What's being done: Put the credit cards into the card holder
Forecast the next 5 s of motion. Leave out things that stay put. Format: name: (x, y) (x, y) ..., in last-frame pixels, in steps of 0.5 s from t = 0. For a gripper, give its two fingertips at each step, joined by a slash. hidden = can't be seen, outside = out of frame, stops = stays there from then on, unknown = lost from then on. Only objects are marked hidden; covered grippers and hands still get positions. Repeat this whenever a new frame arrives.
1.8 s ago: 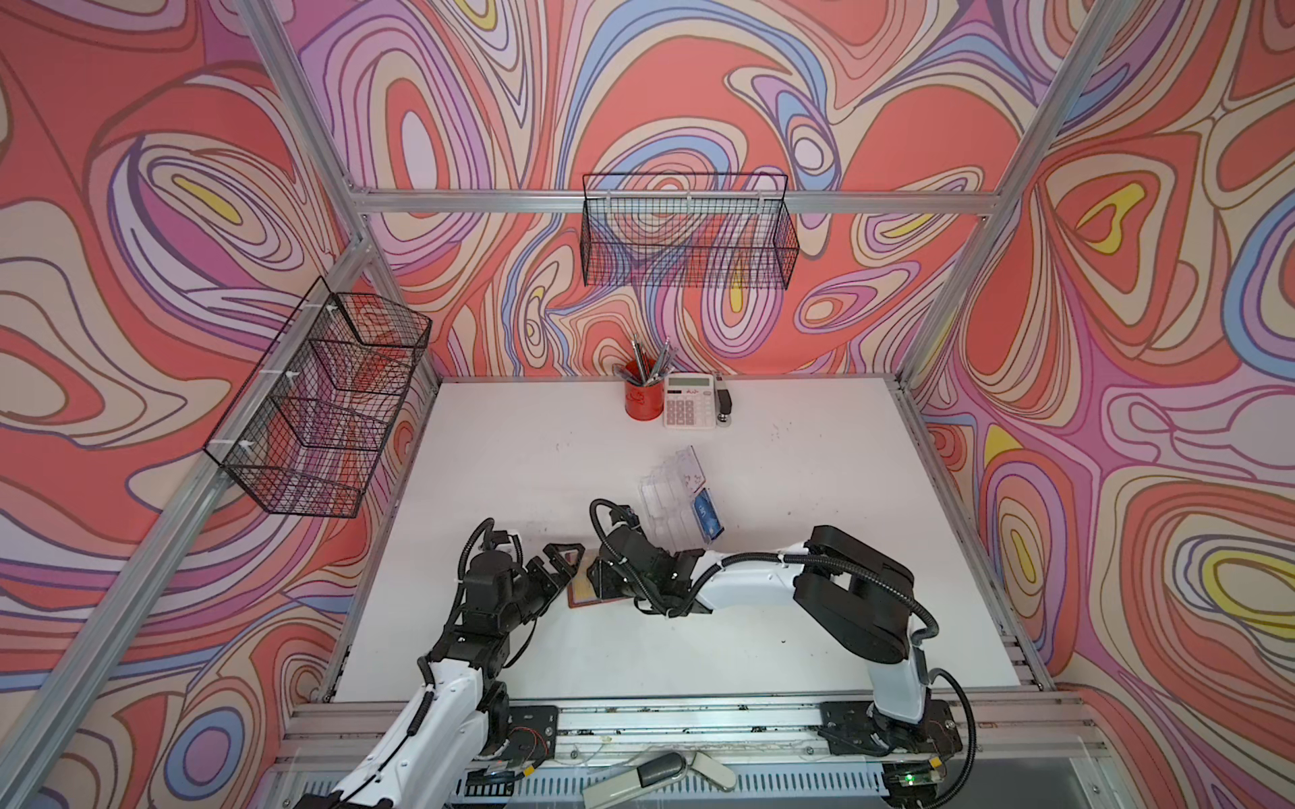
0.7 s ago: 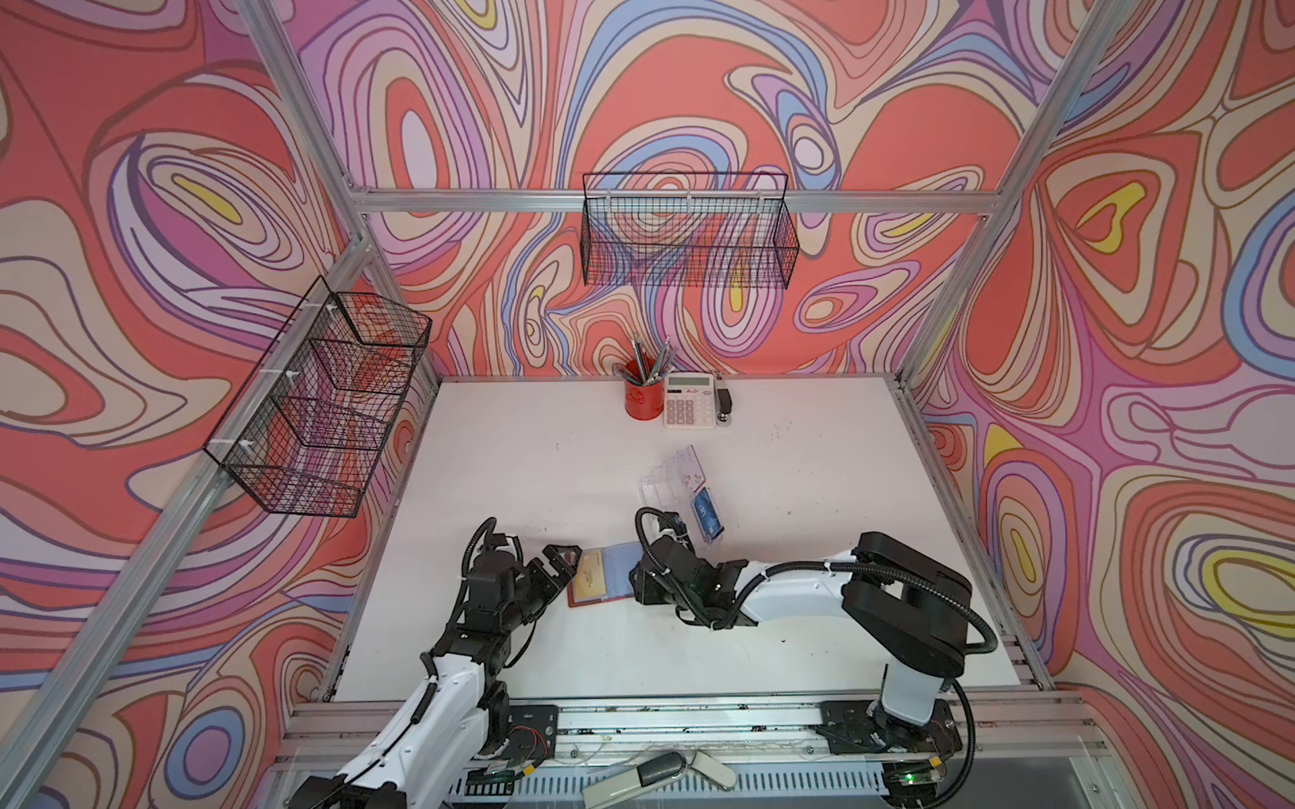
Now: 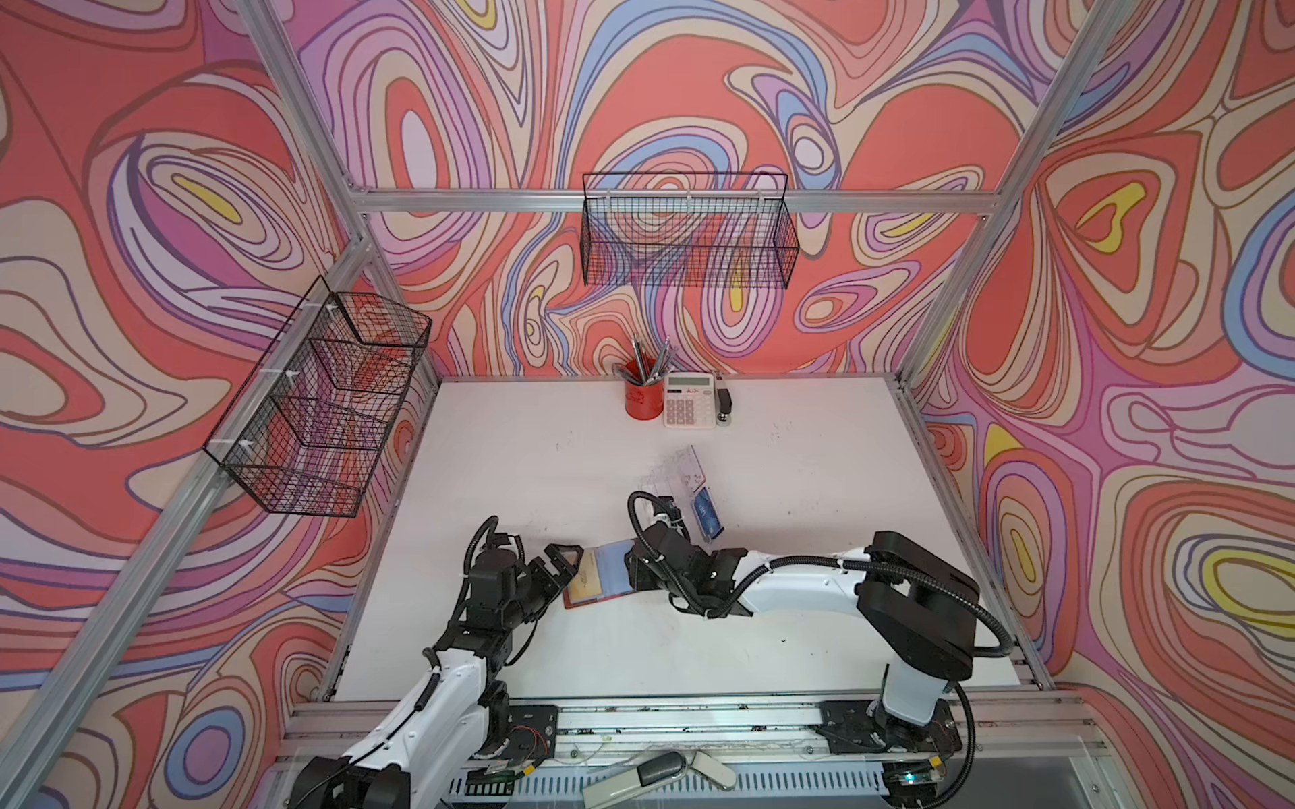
right gripper: (625, 558)/(631, 576) (619, 566)/(625, 580) (617, 566)/(621, 580) (599, 559)/(603, 571) (592, 554)/(596, 563) (593, 552)/(597, 560) (581, 558)/(586, 566) (573, 577)/(577, 585) (584, 572)/(588, 580) (610, 560)/(614, 568) (654, 534)/(658, 542)

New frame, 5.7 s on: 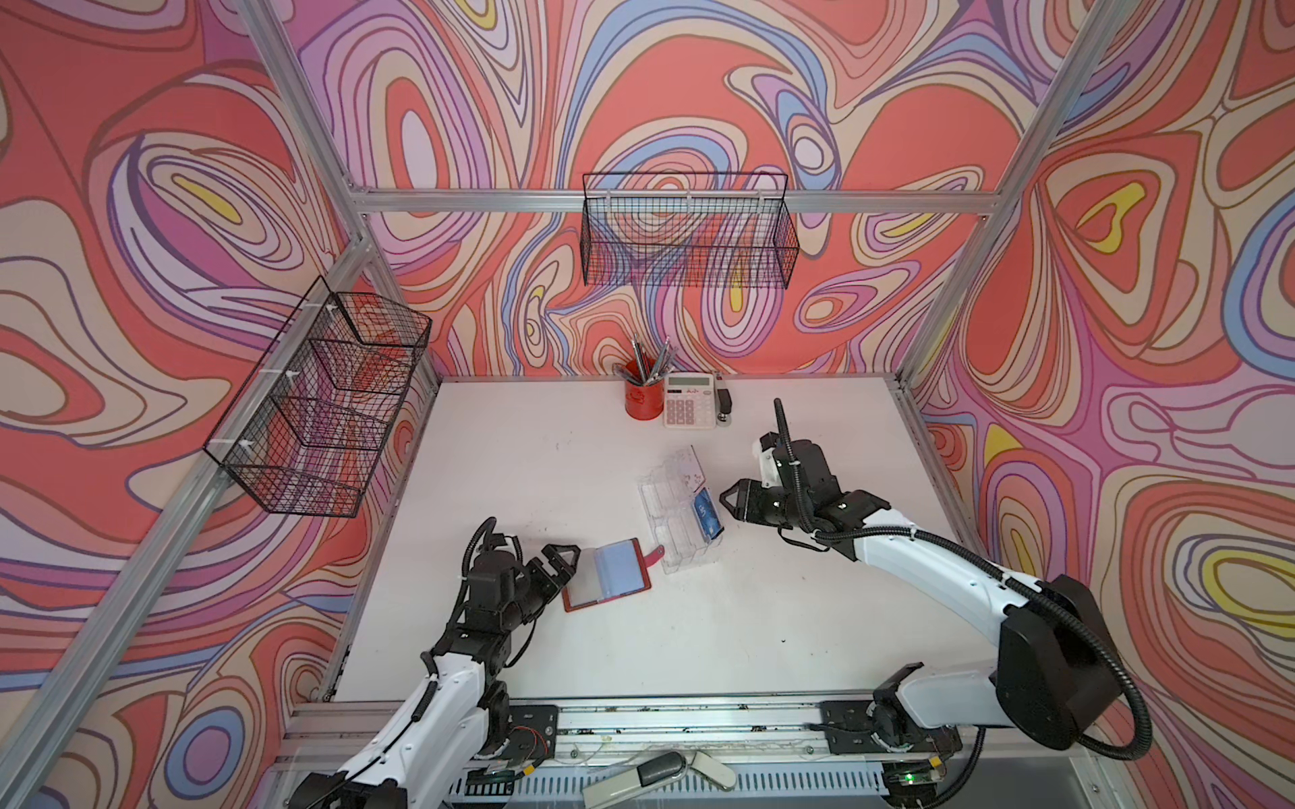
right gripper: (718, 496)/(722, 504) (711, 496)/(715, 504) (703, 504)/(707, 512) (695, 510)/(699, 518) stops

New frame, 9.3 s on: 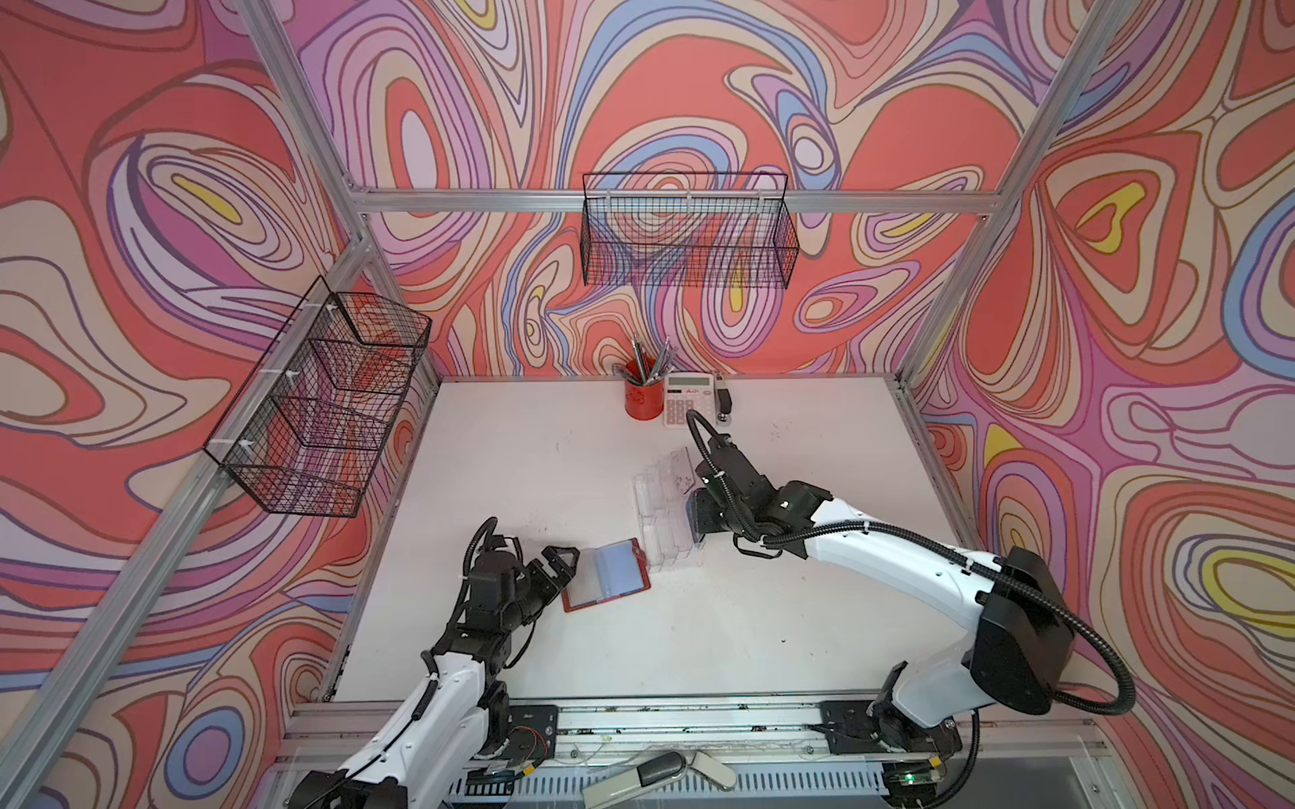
yellow credit card: hidden hidden hidden hidden hidden hidden (710, 498) (640, 531) (642, 541) (645, 541) (615, 564)
right gripper: (690, 504)/(696, 520) (684, 512)/(690, 526) (684, 508)/(690, 522) (675, 511)/(679, 521) (674, 509)/(678, 517) (684, 502)/(687, 511) (709, 495)/(711, 504) (644, 527)/(646, 537) (642, 537)/(644, 547) (646, 535)/(648, 545) (617, 558)/(619, 568)

